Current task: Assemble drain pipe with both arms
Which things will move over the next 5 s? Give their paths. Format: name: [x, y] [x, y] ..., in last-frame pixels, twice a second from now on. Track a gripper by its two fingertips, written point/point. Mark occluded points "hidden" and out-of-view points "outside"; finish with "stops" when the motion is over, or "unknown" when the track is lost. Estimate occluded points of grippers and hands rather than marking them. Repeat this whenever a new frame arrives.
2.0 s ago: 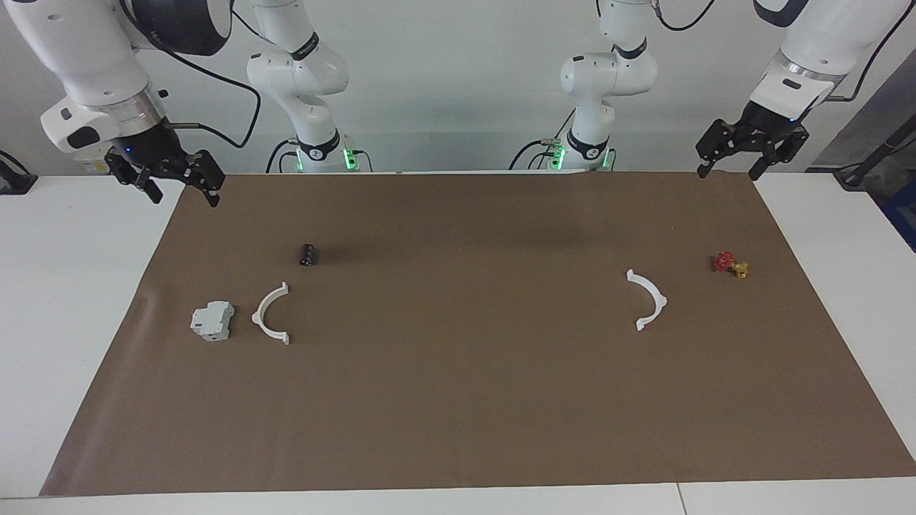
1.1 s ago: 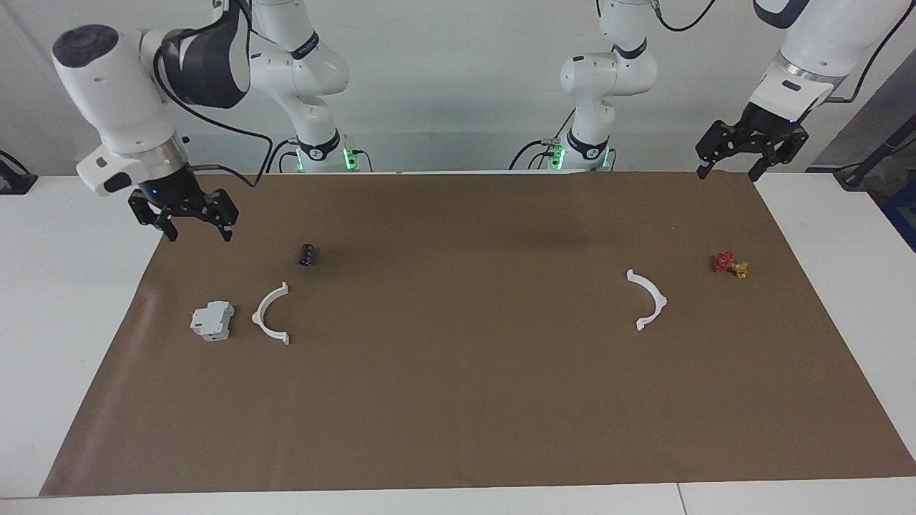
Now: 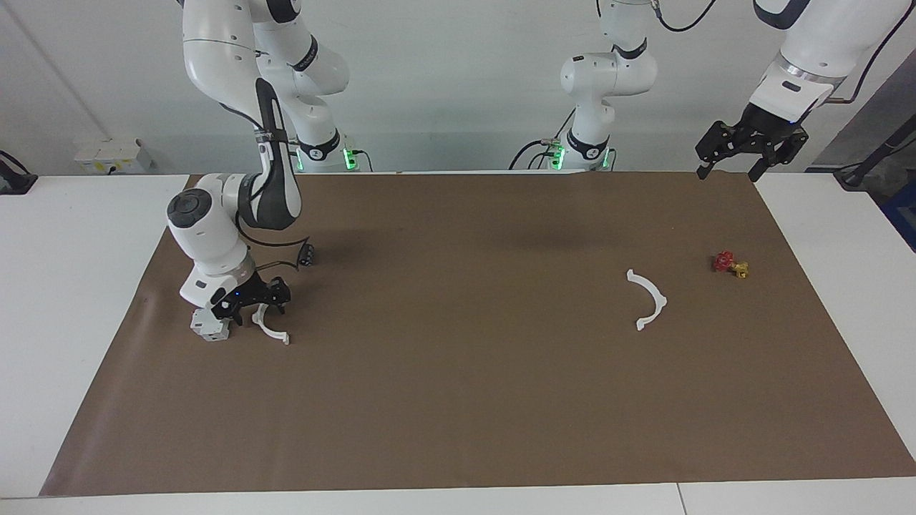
white half-ring pipe clamp: [269, 313] [270, 313] [278, 309] [333, 308] [412, 303] [443, 302] stops
robot's left gripper: [707, 174]/[755, 175] [707, 174]/[755, 175] [707, 174]/[755, 175] [707, 175]/[755, 176] [707, 175]/[755, 176] [706, 175]/[754, 177] [705, 176]/[753, 177] [699, 200]/[746, 201] [680, 248]/[724, 247] [665, 289]/[705, 287] [657, 304]/[692, 296]
robot's right gripper: [240, 322]/[280, 312] [248, 322]/[272, 315] [254, 318]/[263, 315] [316, 307]/[325, 308] [397, 302]/[405, 302] [426, 306]/[434, 305] [427, 306]/[435, 305] [416, 304]/[445, 301] [321, 290]/[365, 292] [222, 261]/[266, 265] [177, 242]/[221, 245]

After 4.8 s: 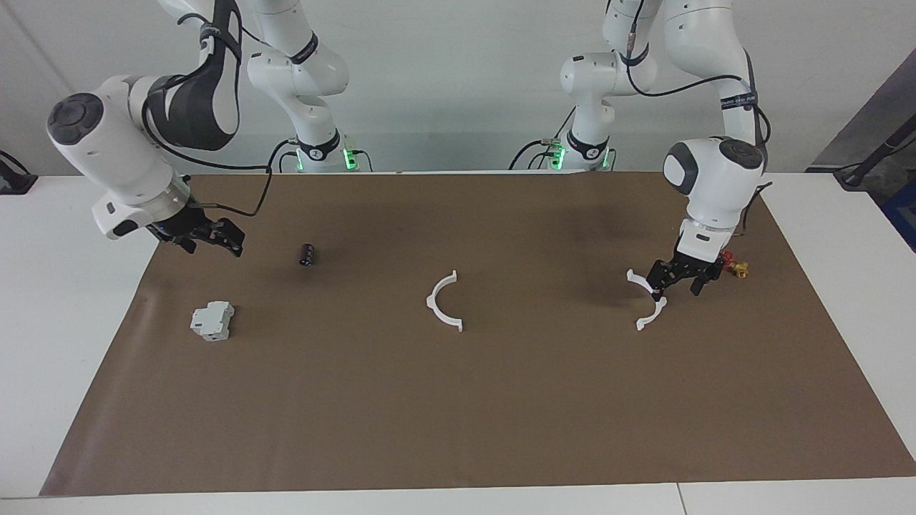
white half-ring pipe clamp: [648, 299] [648, 299] [648, 299] [644, 302] [631, 304] [571, 298] [511, 296] [489, 300] [482, 300] stops
robot's left gripper: [661, 298]/[697, 292] [652, 308]/[684, 298] [643, 303]/[675, 294] [647, 303]/[668, 297] [643, 303]/[650, 302] [584, 299]/[592, 297] [507, 286]/[515, 284] [495, 300]/[502, 297] [485, 295]/[492, 293] stops
robot's right gripper: [195, 249]/[238, 253] [154, 208]/[204, 211] [160, 190]/[213, 191] [168, 192]/[220, 193] [174, 190]/[227, 190] stops

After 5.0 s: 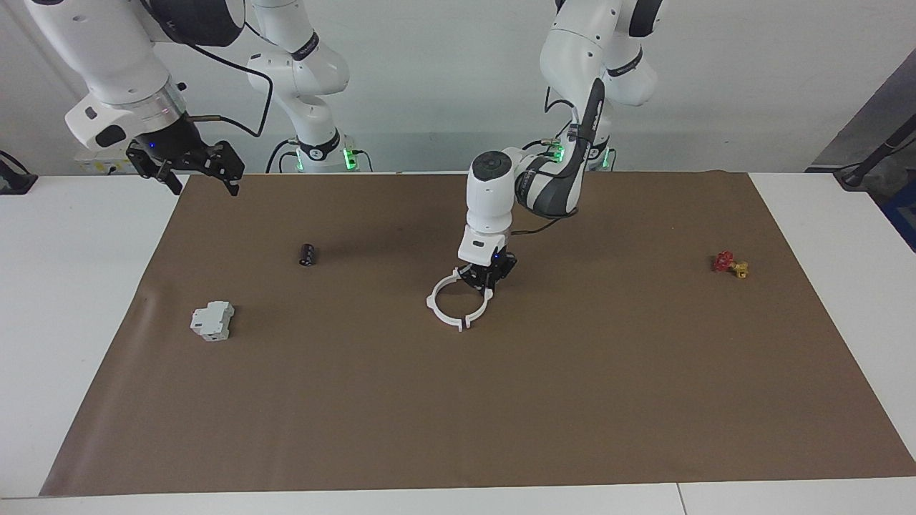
robot's left gripper: [482, 294]/[490, 291] [481, 293]/[489, 291] [481, 293]/[488, 290] [479, 292]/[487, 290] [480, 293]/[487, 291] [480, 294]/[487, 291] [474, 295]/[494, 289] [469, 295]/[503, 285] [469, 296]/[504, 285] [472, 290]/[507, 278] [550, 257]/[592, 247]

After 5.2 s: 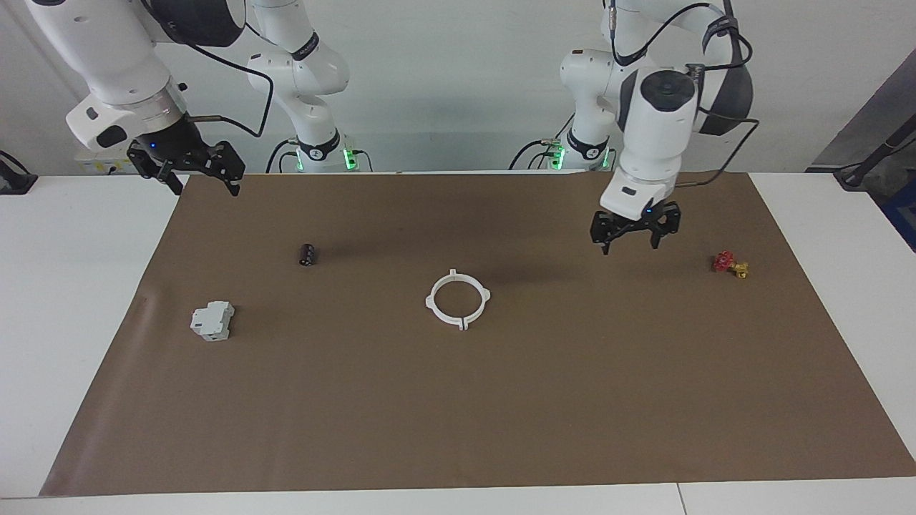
robot's left gripper: [609, 251]/[654, 245] [705, 238]/[753, 240] [701, 237]/[750, 241] [679, 235]/[729, 239] [676, 227]/[727, 231] [676, 225]/[727, 229] [676, 224]/[727, 228] [683, 190]/[736, 193] [688, 175]/[741, 178] stops

